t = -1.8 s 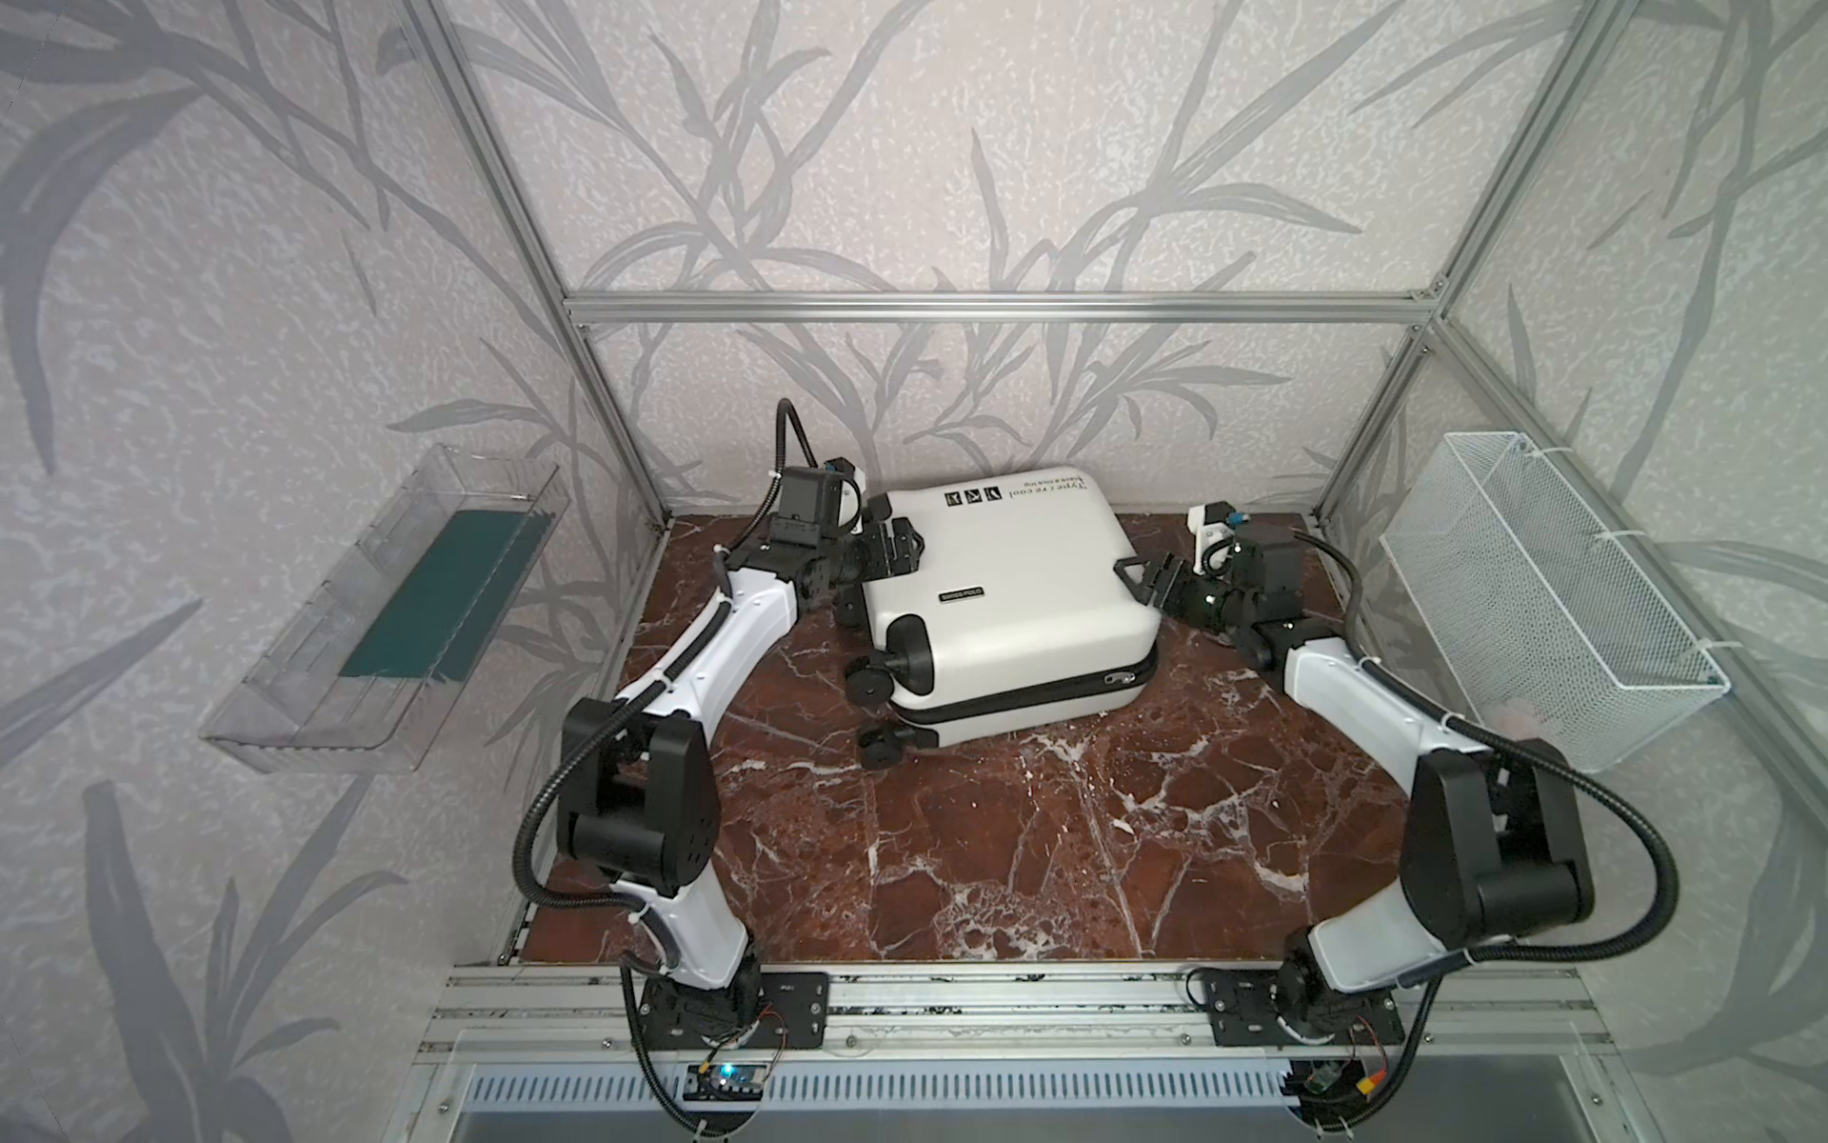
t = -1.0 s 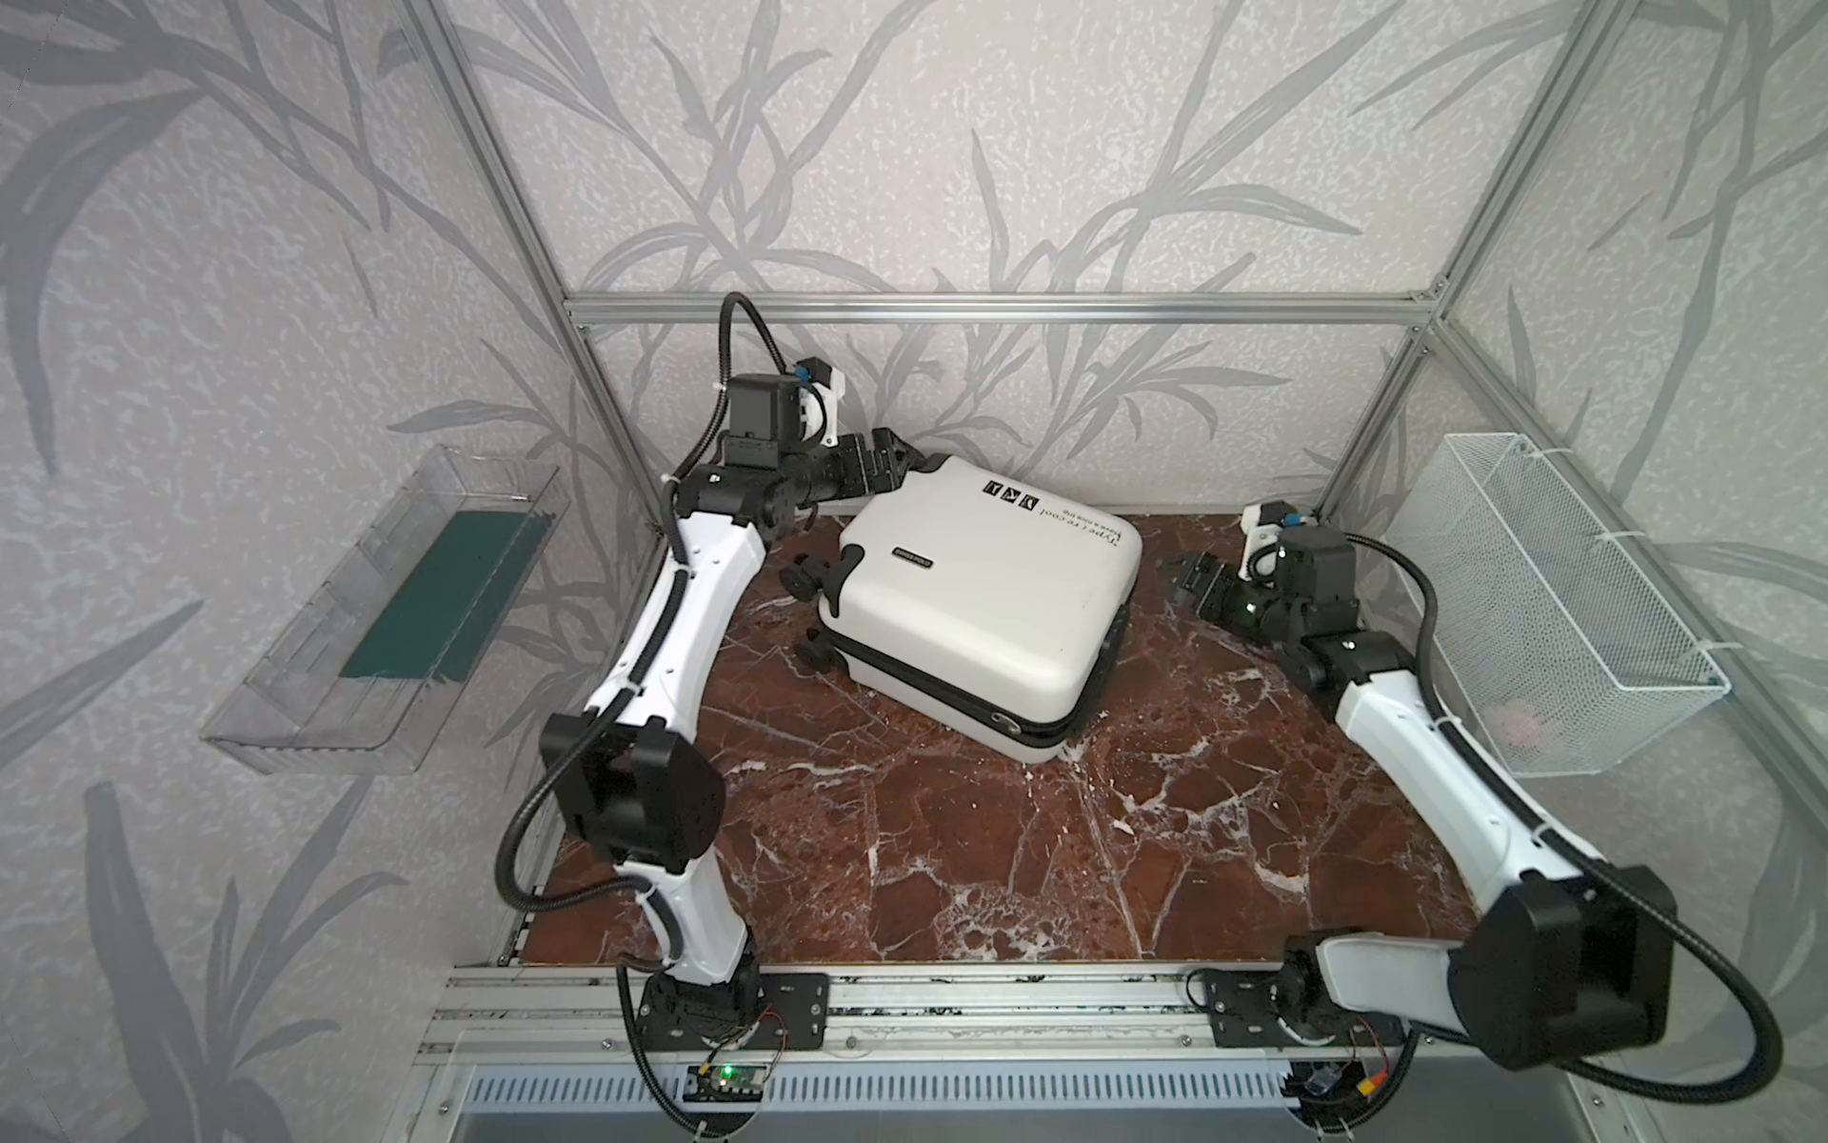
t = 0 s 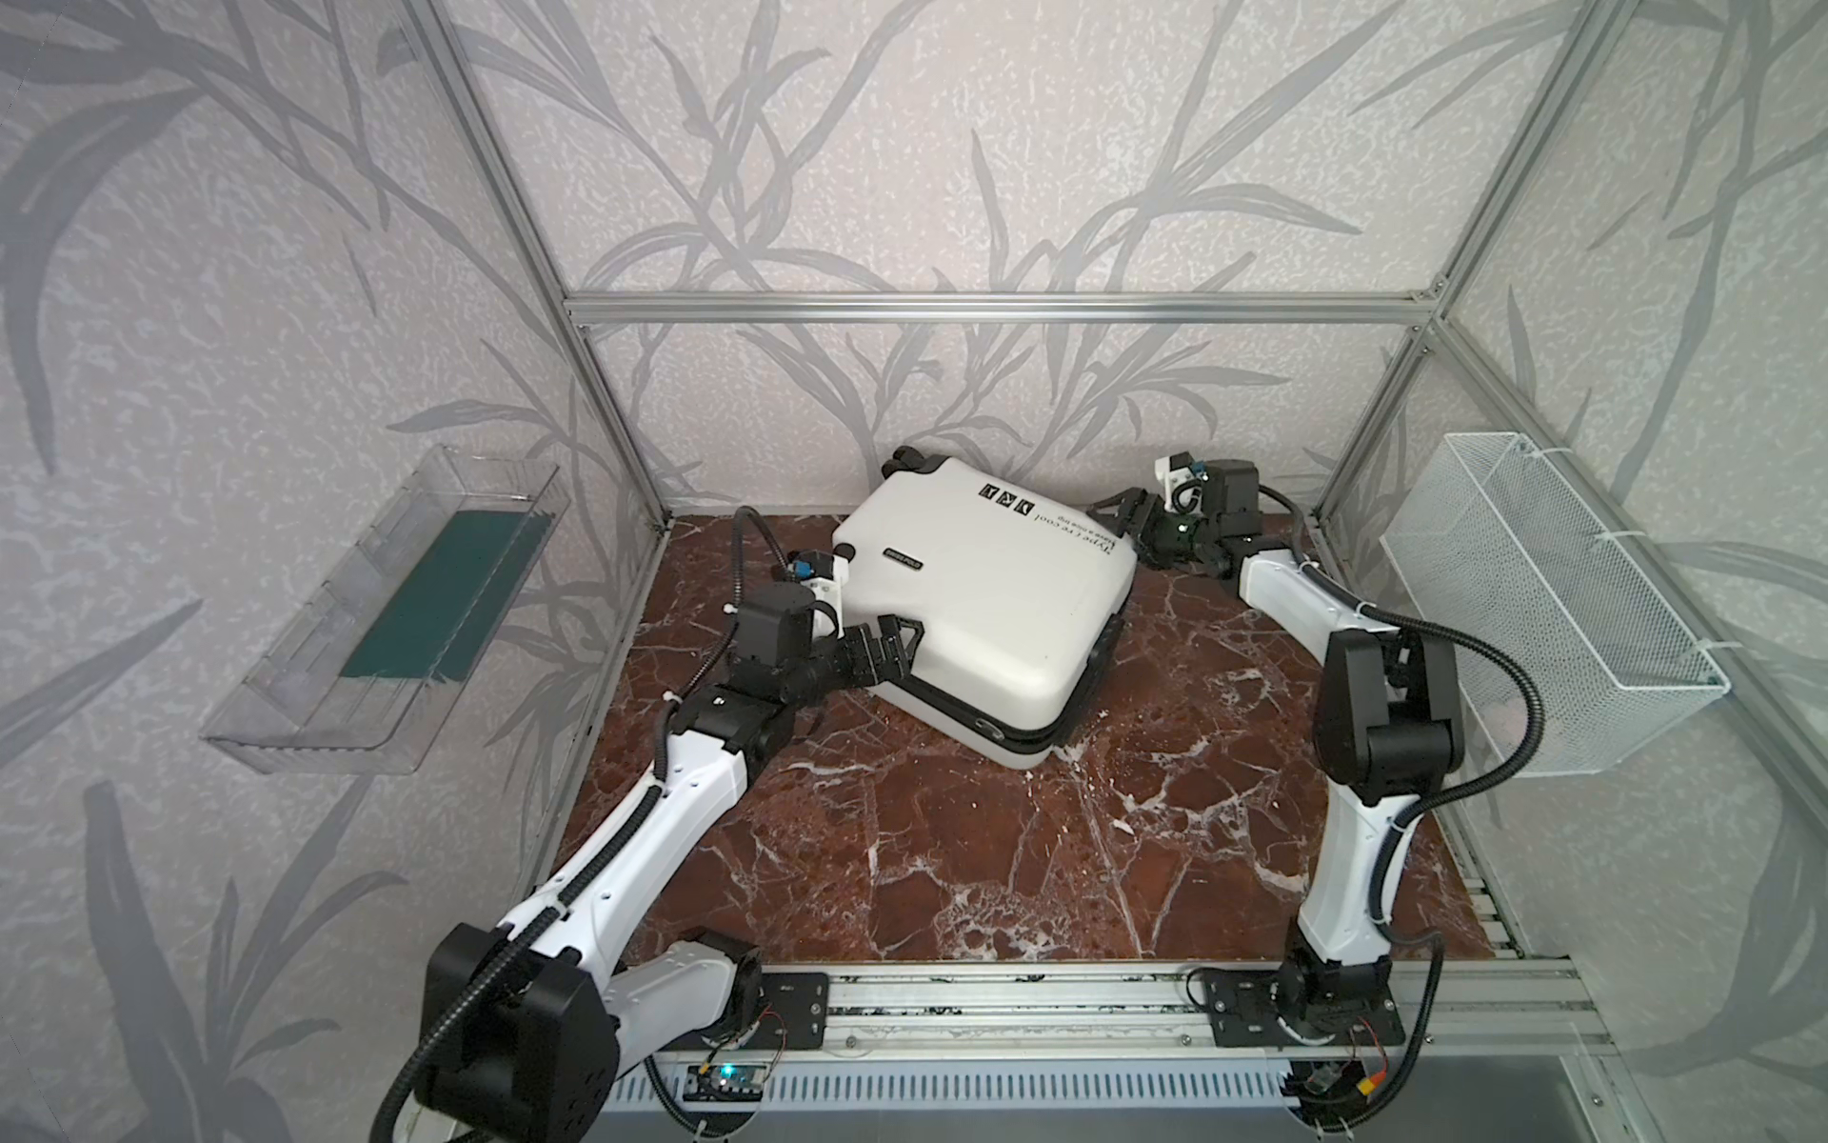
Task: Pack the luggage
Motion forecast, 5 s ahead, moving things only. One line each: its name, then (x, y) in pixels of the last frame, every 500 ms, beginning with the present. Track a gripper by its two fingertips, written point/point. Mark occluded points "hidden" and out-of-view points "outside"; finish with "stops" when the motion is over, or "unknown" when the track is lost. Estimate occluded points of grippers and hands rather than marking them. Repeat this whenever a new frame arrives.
white hard-shell suitcase: (977, 606) (931, 626) (950, 615) (968, 606) stops
robot's left gripper: (861, 635)/(919, 627) (806, 594)/(865, 577) (851, 548)/(902, 534) (853, 532)/(907, 519) (814, 621)/(873, 607) (832, 733)/(881, 710) (849, 764)/(870, 740) (869, 736)/(882, 717) (883, 731)/(893, 715) (893, 718)/(896, 710) (894, 717)/(897, 710)
robot's right gripper: (1086, 511)/(1108, 533) (1049, 606)/(1068, 618) (1090, 674)/(1119, 681) (1111, 743)/(1144, 743) (1080, 792)/(1103, 783) (1068, 775)/(1091, 763) (1060, 777)/(1095, 758) (1067, 779)/(1116, 758) (1066, 786)/(1106, 768) (1062, 775)/(1097, 759) (1048, 753)/(1076, 739)

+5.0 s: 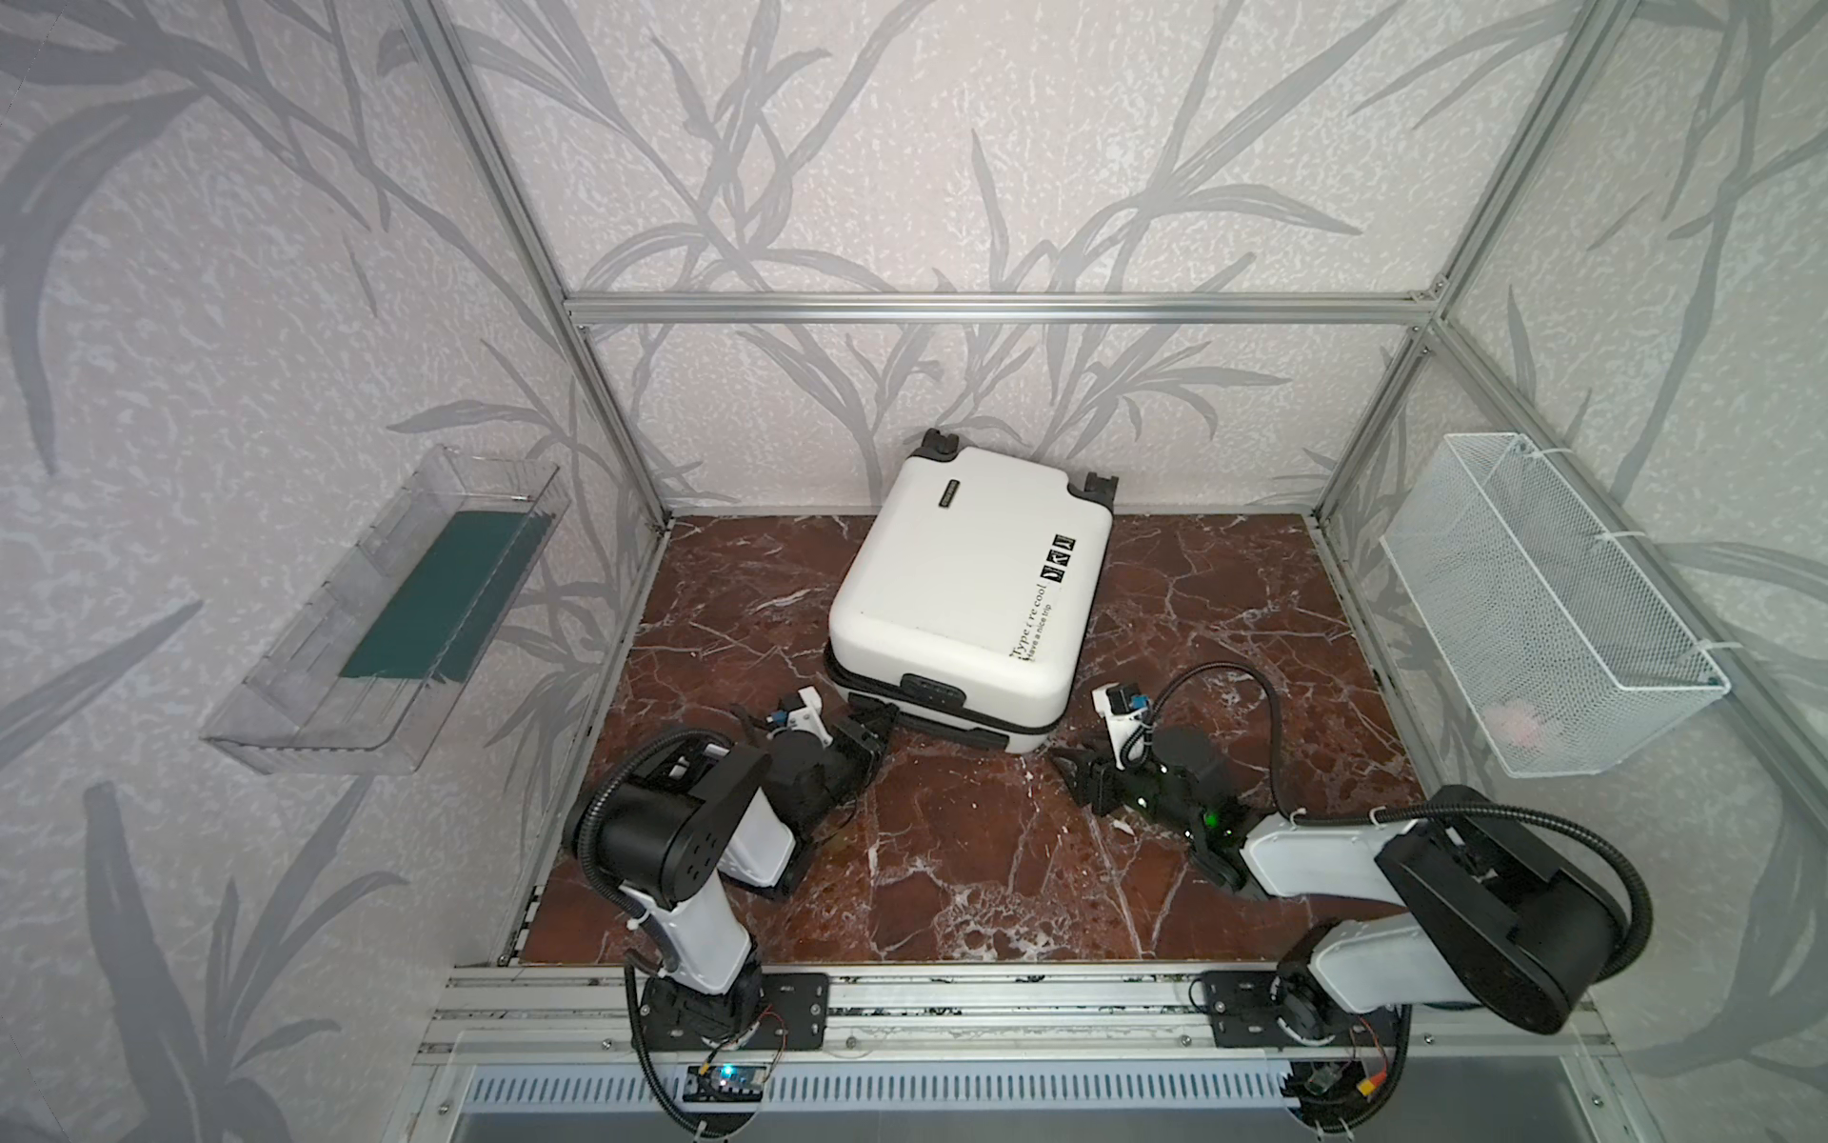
white hard-shell suitcase: (971, 597) (971, 595) (971, 594) (973, 594) (978, 597) (986, 597) (1006, 595) (1034, 600) (1051, 594) (1088, 577) (1100, 571)
robot's left gripper: (894, 717)/(897, 710) (896, 714)/(898, 707) (896, 714)/(898, 707) (896, 712)/(898, 704) (890, 707)/(893, 699) (893, 706)/(895, 699) (936, 723)/(940, 716) (965, 733)/(970, 727) (971, 765)/(987, 752) (937, 726)/(977, 716) (870, 659)/(925, 637)
robot's right gripper: (1050, 754)/(1078, 739) (1037, 743)/(1054, 733) (1042, 736)/(1045, 734) (1032, 748)/(1032, 748) (1005, 767)/(1005, 767) (1003, 763)/(1003, 763) (1038, 756)/(1038, 756) (1009, 749)/(1009, 749) (1050, 739)/(1050, 739) (1110, 716)/(1110, 716) (1138, 705)/(1138, 705)

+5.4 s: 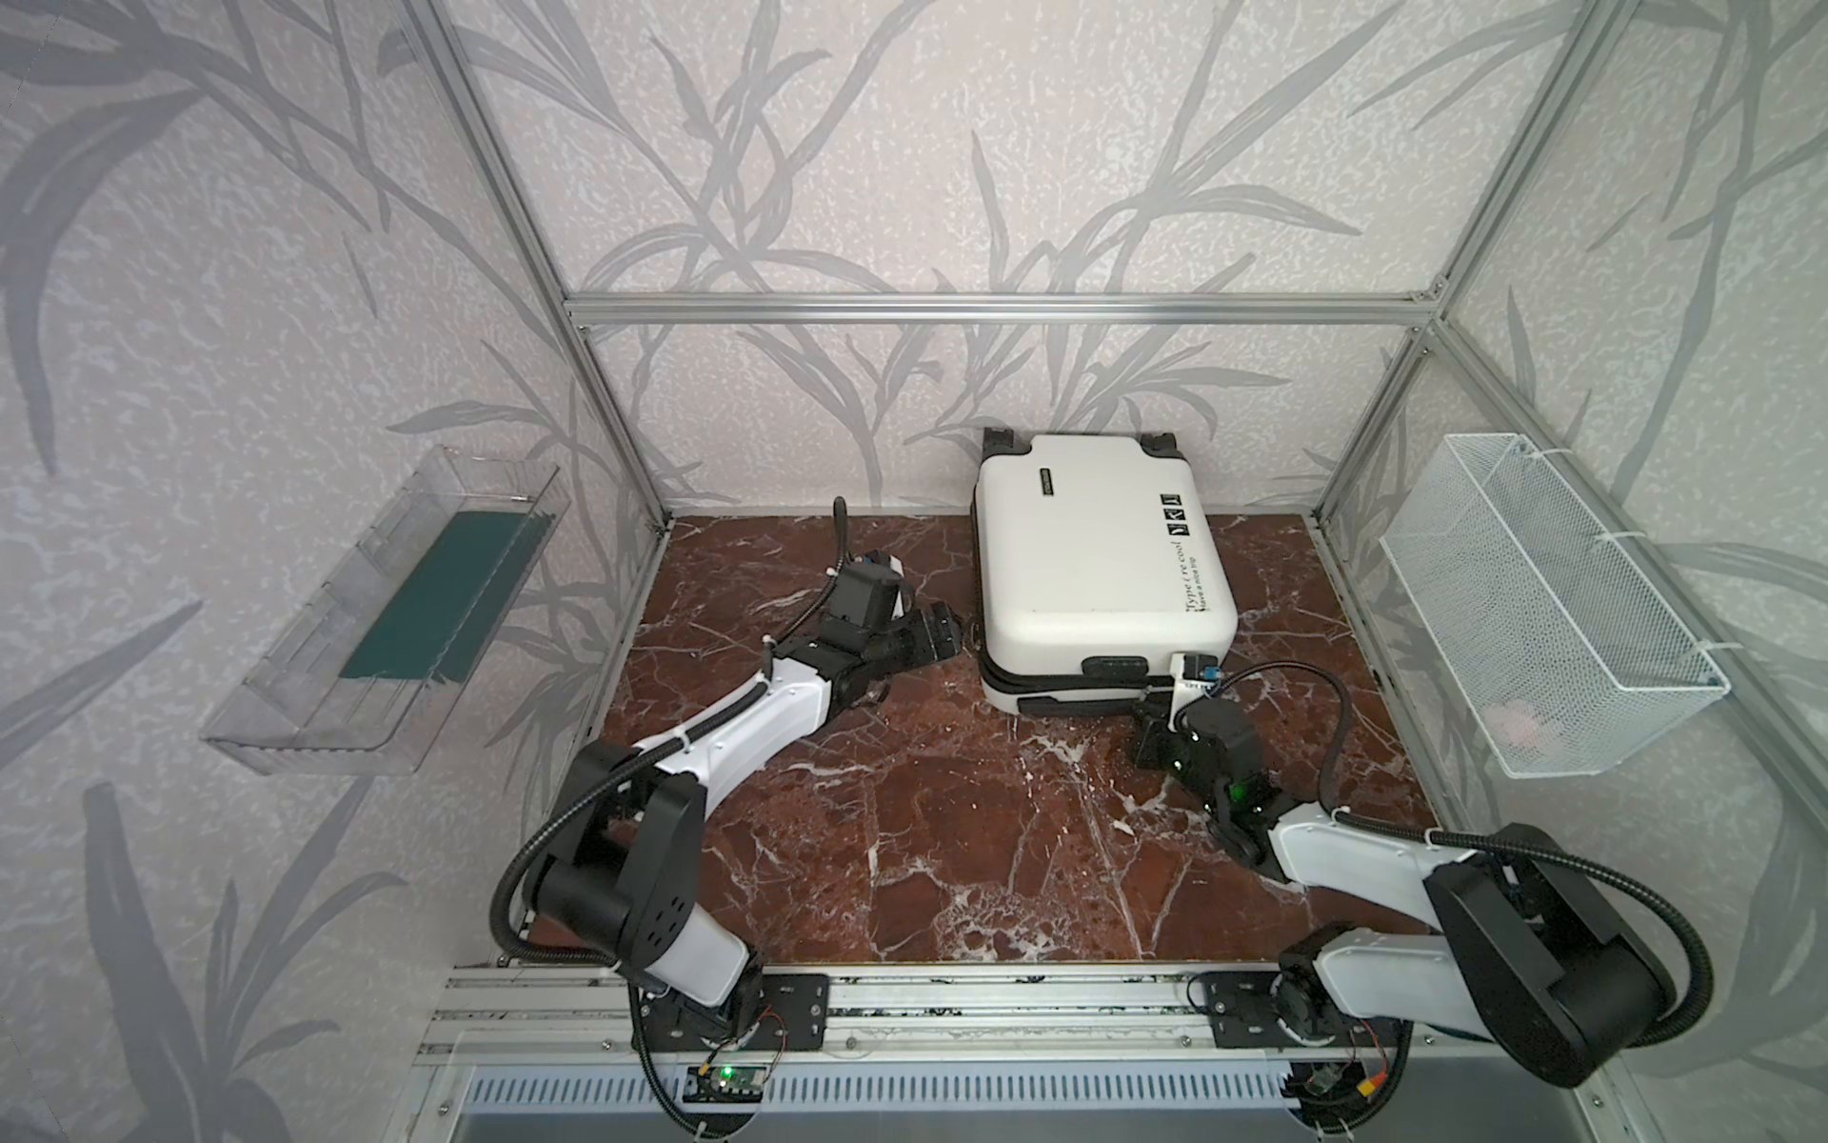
robot's left gripper: (908, 639)/(961, 622) (929, 629)/(978, 613) (900, 692)/(948, 677) (893, 660)/(943, 665) (918, 660)/(963, 683) (934, 654)/(978, 681) (941, 640)/(976, 663) (952, 639)/(977, 659) (962, 641)/(979, 658) (969, 644)/(979, 655) (976, 650)/(976, 650)

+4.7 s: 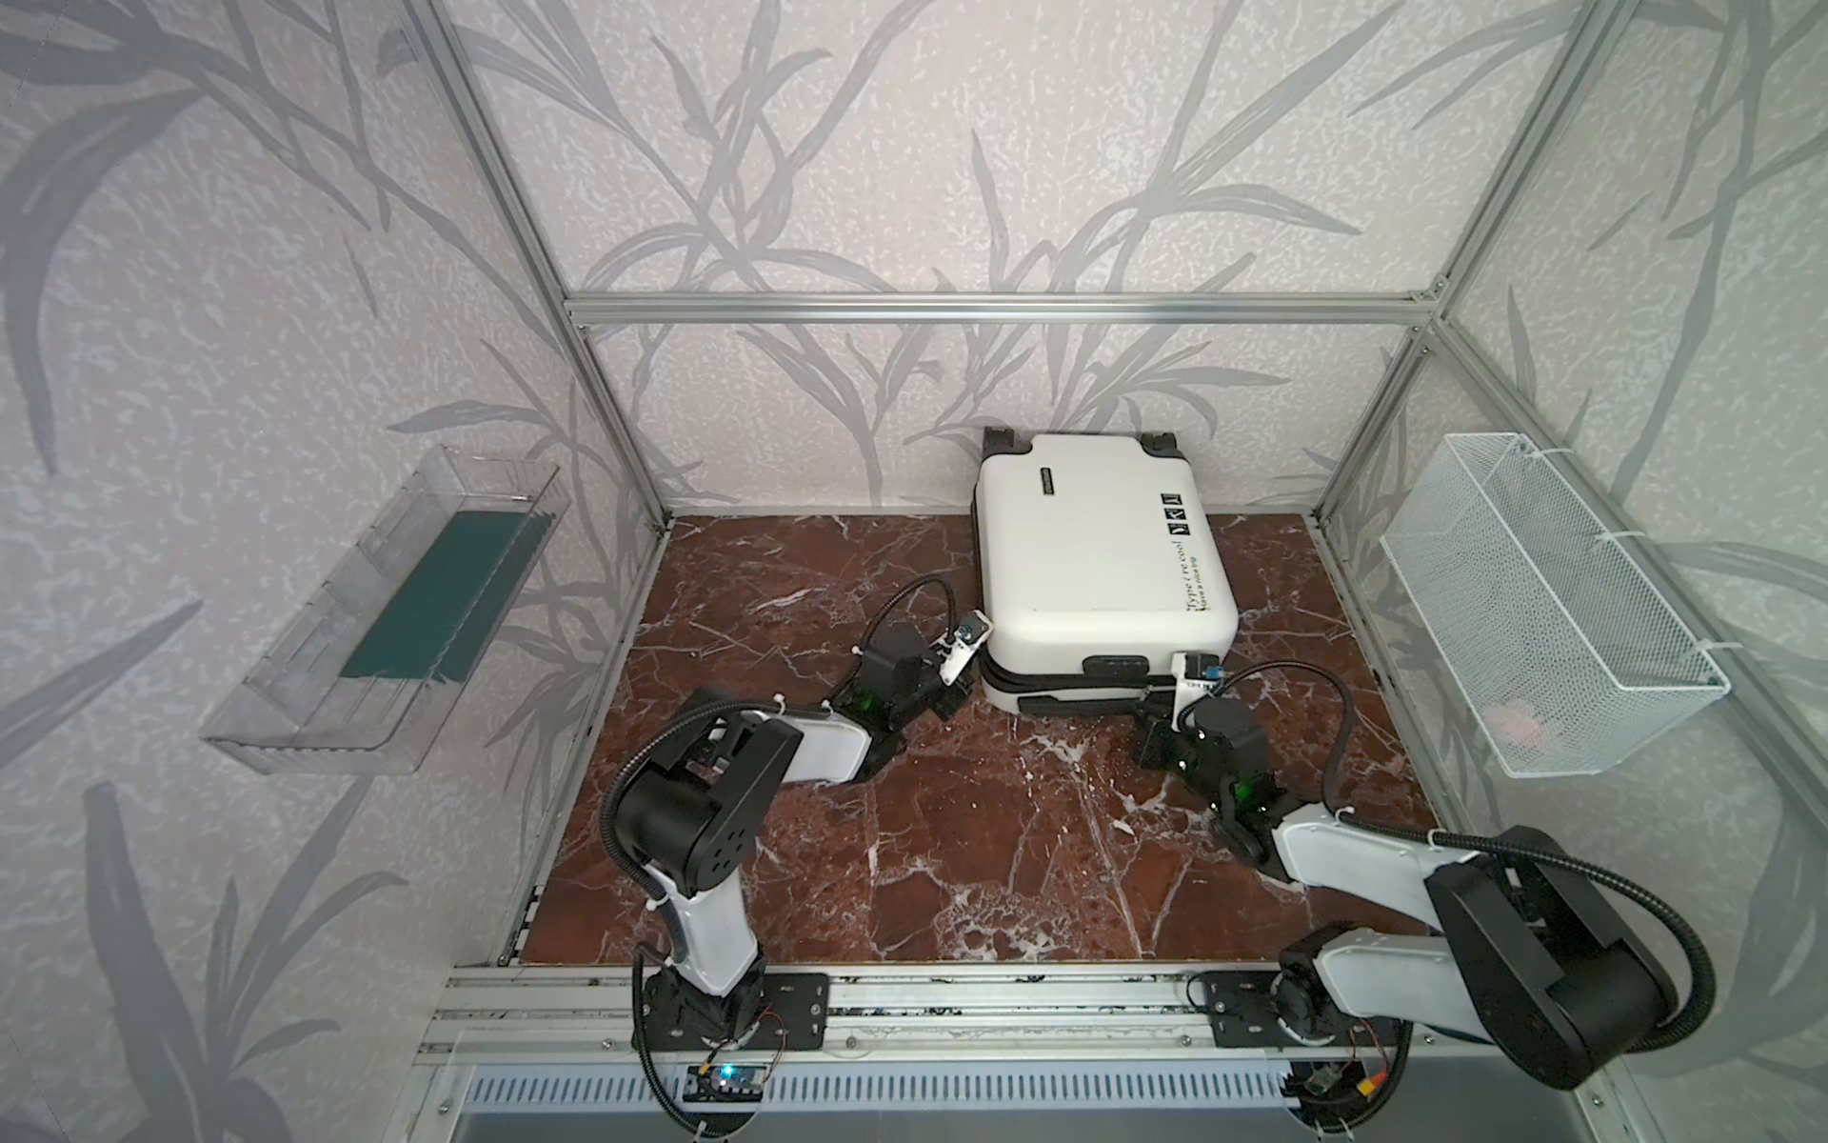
robot's left gripper: (972, 647)/(978, 653) (975, 653)/(975, 653) (977, 664)/(977, 664) (978, 669)/(978, 669) (973, 678)/(973, 678) (987, 701)/(987, 702) (991, 706)/(991, 706) (982, 702)/(983, 702) (929, 660)/(981, 682) (819, 595)/(896, 602) (711, 621)/(790, 606)
robot's right gripper: (1137, 706)/(1137, 706) (1136, 706)/(1136, 706) (1116, 721)/(1116, 721) (1028, 727)/(1028, 727) (1014, 718)/(1014, 718) (1013, 716)/(1013, 716) (997, 723)/(997, 723) (985, 715)/(985, 715) (981, 746)/(1009, 737) (1028, 717)/(1089, 700) (1244, 679)/(1317, 711)

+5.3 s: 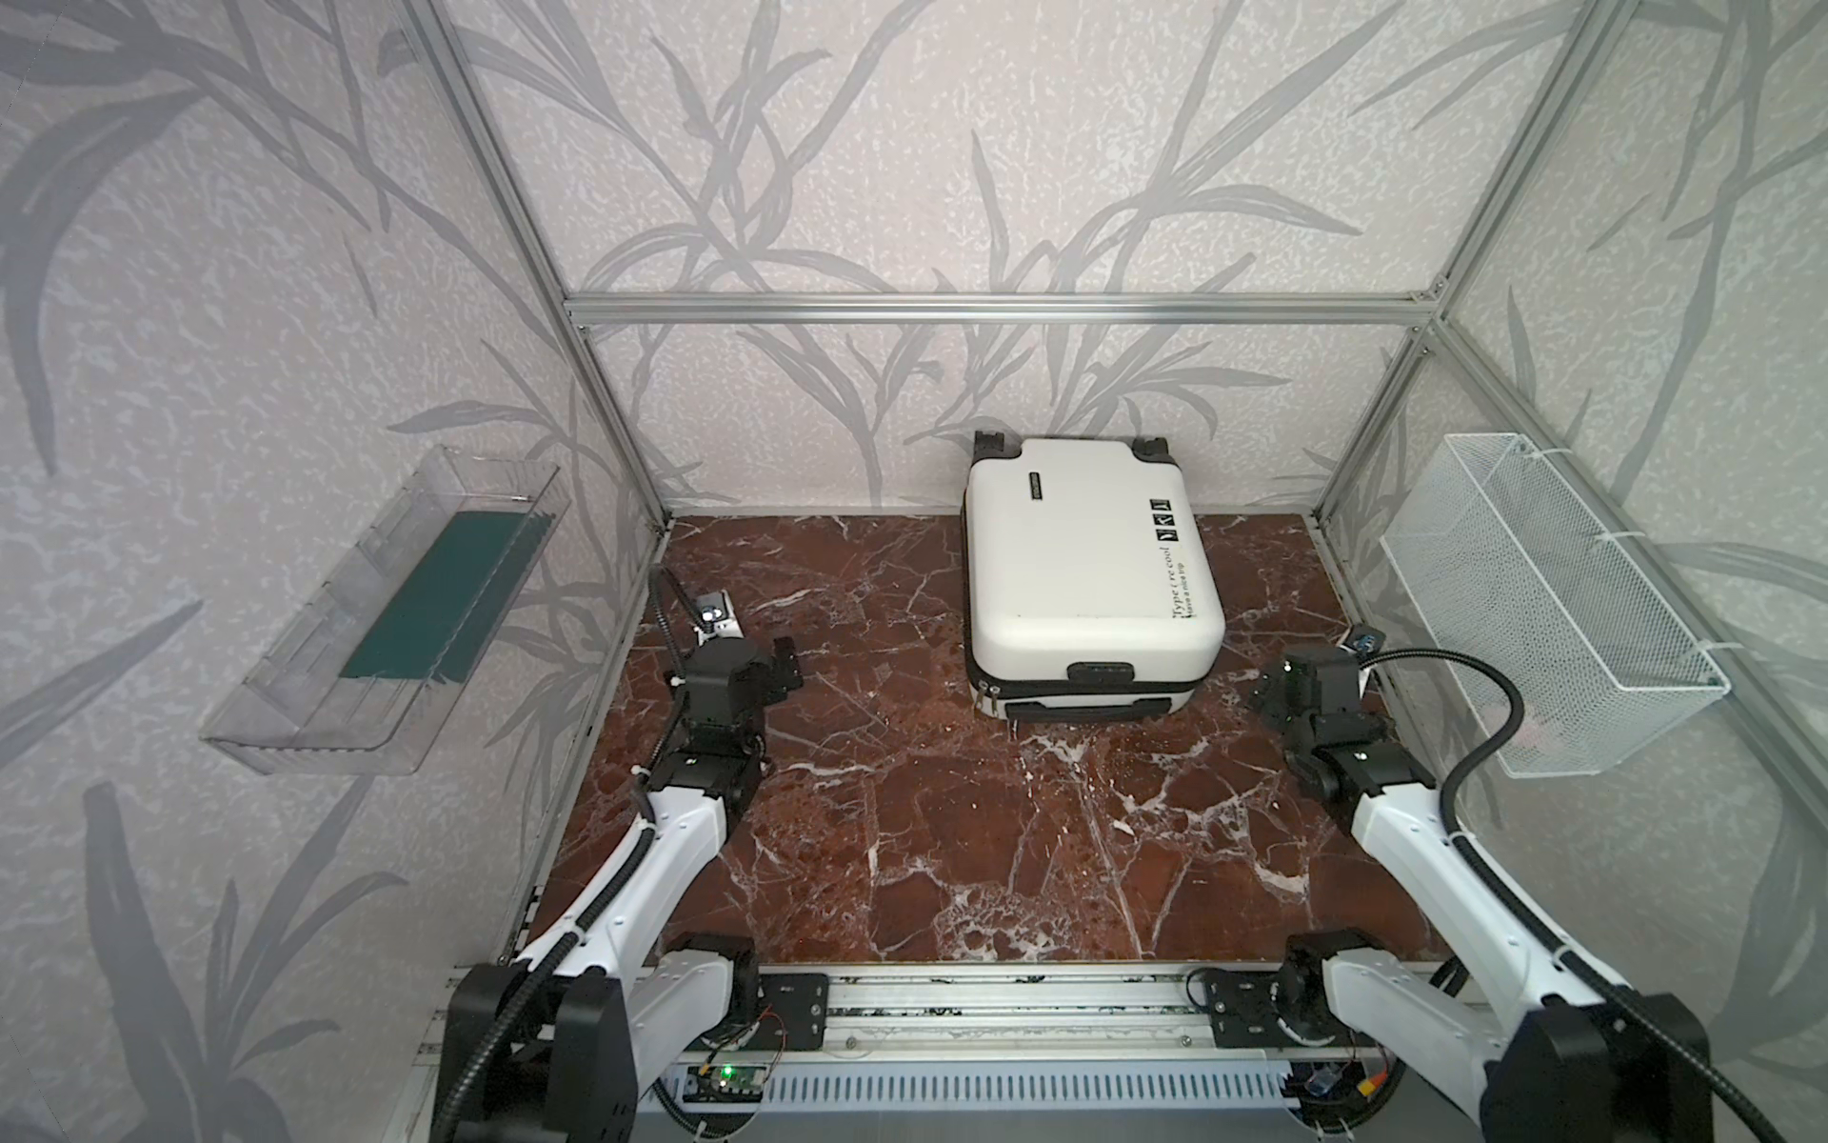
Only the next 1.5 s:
robot's right gripper: (1280, 675)/(1354, 713) (1254, 678)/(1326, 703) (1195, 683)/(1263, 685) (1190, 674)/(1257, 674)

